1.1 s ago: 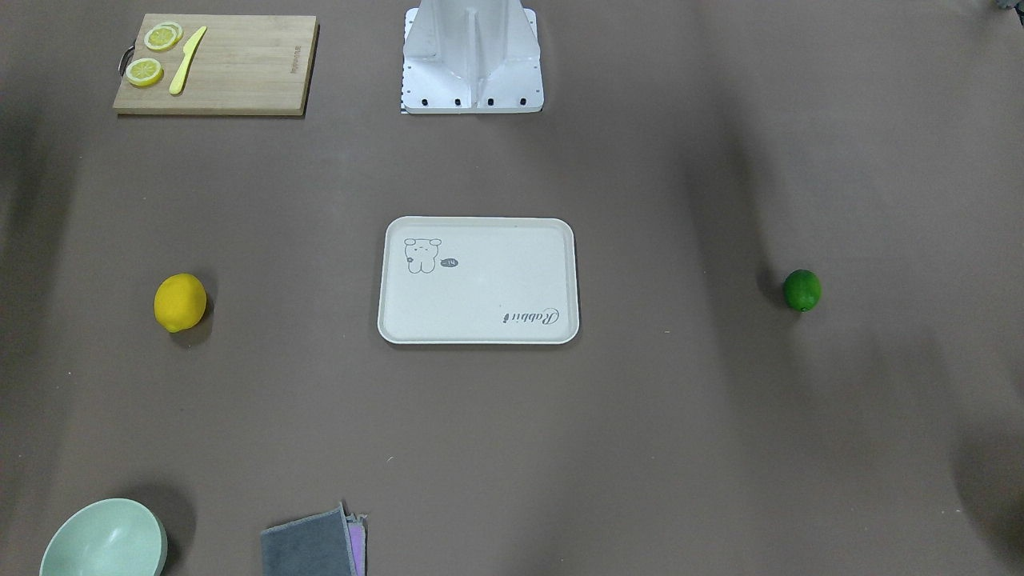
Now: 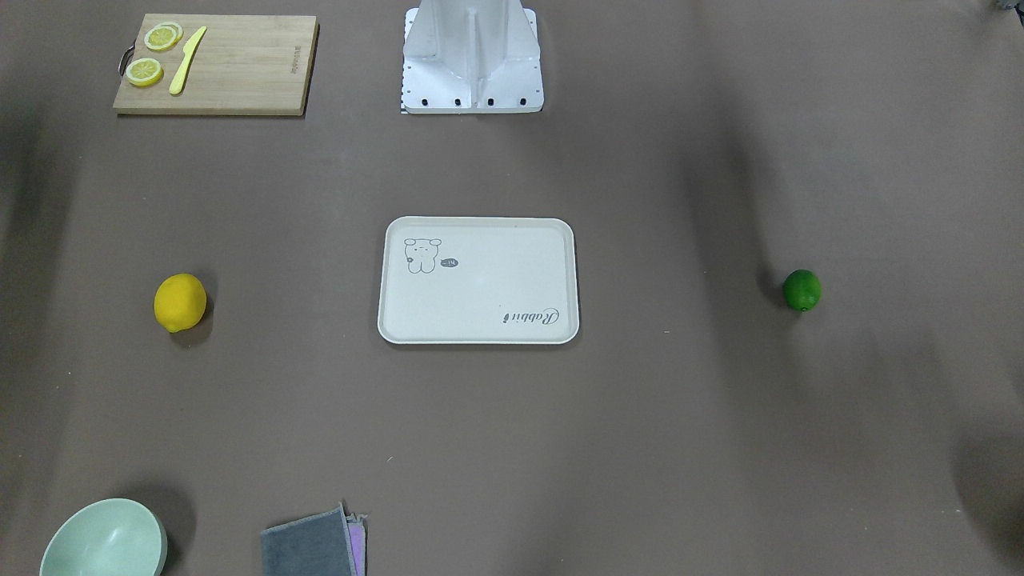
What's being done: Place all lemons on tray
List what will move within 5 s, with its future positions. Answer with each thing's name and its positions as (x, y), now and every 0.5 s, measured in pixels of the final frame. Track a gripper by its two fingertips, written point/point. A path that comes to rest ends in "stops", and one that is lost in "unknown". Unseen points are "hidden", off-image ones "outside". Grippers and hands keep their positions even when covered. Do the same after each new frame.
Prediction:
yellow lemon: (181, 302) (181, 302) (181, 302) (181, 302) (181, 302) (181, 302) (181, 302) (182, 302) (222, 303) (262, 304) (309, 296)
green lime: (802, 290) (802, 290) (802, 290) (802, 290) (802, 290) (802, 290) (802, 290) (802, 290) (812, 293) (821, 296) (744, 287)
robot's left gripper: outside outside outside/(1009, 232) (924, 262)/(868, 258) (854, 269)/(800, 260) (822, 272)/(772, 260) (823, 278)/(773, 266) (821, 285)/(771, 274) (821, 290)/(788, 284) (835, 294)/(807, 289) (750, 277)/(724, 271)
robot's right gripper: outside outside (14, 271)/outside (128, 275)/(63, 282) (177, 277)/(114, 287) (188, 294)/(127, 304) (197, 299)/(137, 310) (207, 305)/(154, 316) (208, 307)/(169, 316) (273, 311)/(233, 319) (382, 301)/(343, 306)

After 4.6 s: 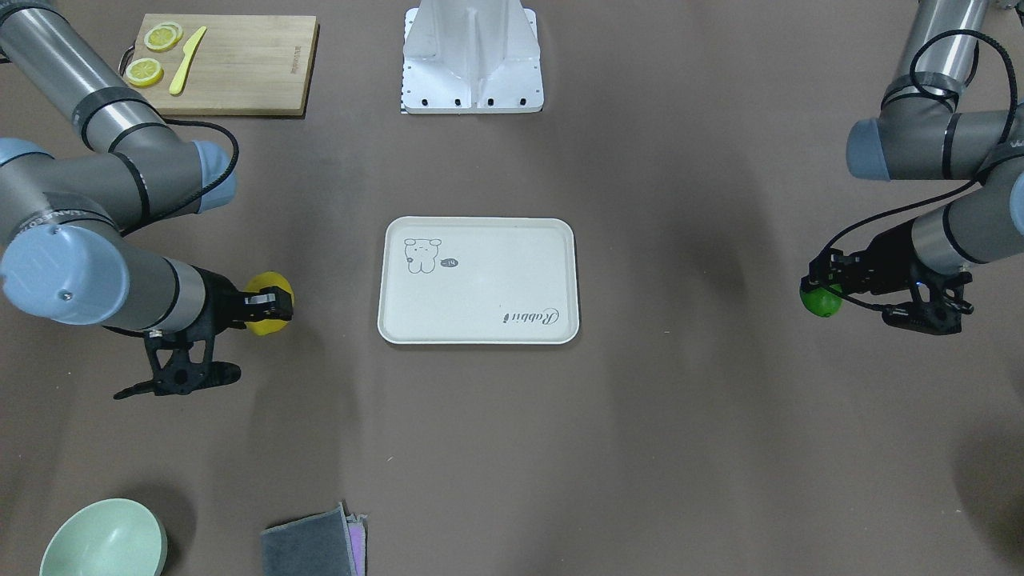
yellow lemon: (267, 304) (315, 295) (363, 287) (408, 279) (410, 283) stops
green lime: (822, 296) (734, 286) (645, 275) (559, 266) (541, 271) (527, 276) (533, 277) (528, 277) (504, 272) stops
robot's left gripper: (830, 292)/(803, 286) (732, 275)/(706, 269) (624, 264)/(596, 257) (569, 261)/(543, 253) (550, 267)/(524, 258) (558, 273)/(519, 259) (597, 297)/(546, 284) (738, 352)/(684, 351) (918, 357)/(849, 356) outside/(969, 289) outside
robot's right gripper: (285, 310)/(246, 317) (394, 301)/(355, 305) (434, 286)/(397, 292) (426, 285)/(389, 291) (423, 295)/(367, 303) (366, 326)/(307, 334) (260, 303)/(203, 305) (157, 284)/(99, 294) (38, 285)/outside outside outside

